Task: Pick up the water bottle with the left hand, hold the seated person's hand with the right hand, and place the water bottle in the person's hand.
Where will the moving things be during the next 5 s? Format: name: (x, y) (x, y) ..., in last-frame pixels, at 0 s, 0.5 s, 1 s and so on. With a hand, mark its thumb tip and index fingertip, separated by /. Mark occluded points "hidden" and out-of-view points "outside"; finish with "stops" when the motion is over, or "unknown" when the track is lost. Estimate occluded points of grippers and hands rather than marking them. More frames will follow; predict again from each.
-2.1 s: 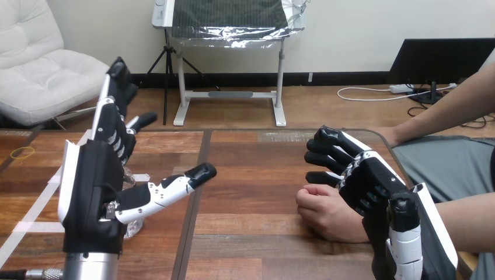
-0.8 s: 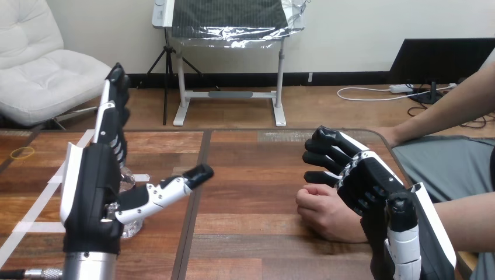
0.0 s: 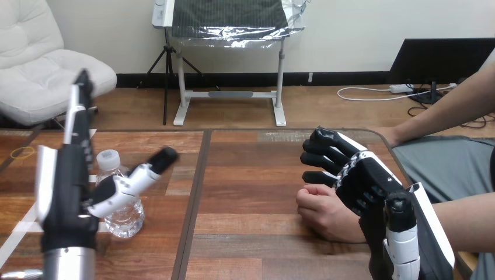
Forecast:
left robot hand: (175, 152)/(84, 71) (151, 142)/(53, 66) (146, 135)/(45, 60) (146, 131)/(45, 57) (146, 131)/(49, 60) (148, 136)/(59, 73) (152, 140)/(69, 80) (156, 142)/(78, 87) (162, 146)/(88, 97) (161, 150)/(90, 108) (158, 151)/(88, 115)

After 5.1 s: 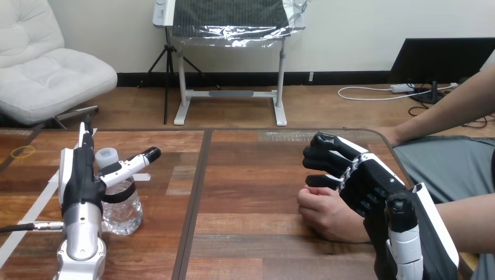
clear water bottle with black band: (118, 195) (116, 194) (116, 193) (116, 192) (114, 192) (113, 191) (115, 189) (118, 187) (123, 186) (130, 185) (135, 184)
left robot hand: (158, 152)/(87, 117) (156, 151)/(86, 117) (156, 150)/(86, 118) (155, 149)/(85, 120) (151, 146)/(82, 122) (147, 142)/(80, 126) (147, 139)/(82, 129) (149, 137)/(87, 130) (154, 139)/(94, 130) (165, 146)/(105, 129) (167, 143)/(110, 125)

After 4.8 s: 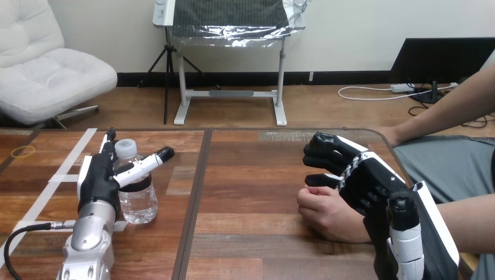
left robot hand: (172, 151)/(112, 129) (160, 132)/(108, 119) (149, 114)/(103, 108) (147, 107)/(100, 102) (148, 112)/(97, 104) (157, 132)/(95, 115) (163, 146)/(97, 118) (166, 152)/(99, 124) (168, 159)/(102, 132) (169, 166)/(105, 140) (171, 171)/(108, 147)

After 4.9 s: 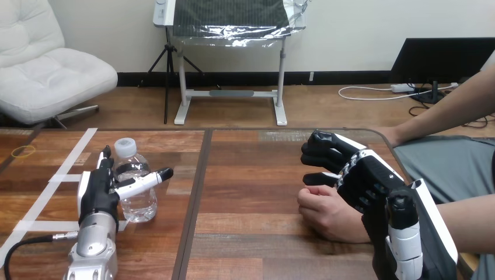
clear water bottle with black band: (134, 183) (134, 181) (133, 179) (131, 177) (131, 178) (132, 176) (133, 171) (132, 169) (130, 174) (129, 179) (128, 179)
left robot hand: (171, 172)/(108, 147) (172, 169)/(109, 146) (172, 169)/(113, 151) (168, 167)/(117, 156) (167, 168)/(131, 160) (168, 166)/(144, 162) (169, 160)/(148, 156) (169, 158)/(149, 153) (169, 162)/(148, 156) (169, 167)/(147, 158) (170, 167)/(147, 158)
right robot hand: (401, 194)/(309, 140) (401, 194)/(310, 140) (401, 194)/(310, 140) (402, 193)/(310, 140) (402, 193)/(311, 139) (403, 193)/(311, 139) (403, 191)/(313, 139) (397, 192)/(319, 140) (380, 199)/(330, 144) (362, 205)/(341, 148) (356, 210)/(355, 148)

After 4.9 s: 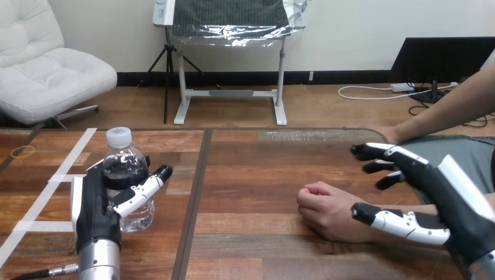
clear water bottle with black band: (128, 182) (131, 170) (134, 145) (137, 120) (139, 106) (137, 104) stops
left robot hand: (169, 169)/(146, 160) (175, 159)/(152, 149) (182, 136)/(157, 124) (189, 114)/(163, 99) (193, 99)/(166, 83) (192, 96)/(166, 81) stops
right robot hand: (353, 209)/(352, 150) (366, 214)/(368, 139) (378, 213)/(381, 133) (383, 215)/(382, 134) (378, 226)/(370, 149) (378, 241)/(366, 168) (381, 246)/(367, 176) (384, 252)/(367, 183) (388, 255)/(370, 188) (390, 257)/(373, 194) (392, 259)/(378, 200)

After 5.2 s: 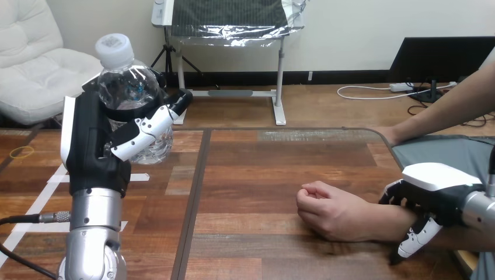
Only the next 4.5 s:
clear water bottle with black band: (133, 102) (132, 103) (131, 102) (126, 102) (123, 102) (123, 102) (123, 102) (122, 102) (122, 103) (126, 104)
left robot hand: (189, 94)/(162, 80) (189, 95)/(161, 80) (186, 95)/(159, 80) (183, 94)/(155, 79) stops
right robot hand: (393, 260)/(381, 203) (394, 261)/(385, 203) (390, 259)/(384, 202) (384, 258)/(380, 201) (378, 254)/(376, 199) (376, 251)/(372, 196) (377, 251)/(371, 196) stops
person's left hand: (303, 186)/(303, 193) (302, 186)/(302, 193) (300, 186)/(300, 193) (299, 186)/(299, 193) (298, 187)/(298, 193) (295, 188)/(295, 195) (294, 188)/(293, 196) (294, 186)/(291, 195) (295, 185)/(290, 194) (295, 182)/(287, 193)

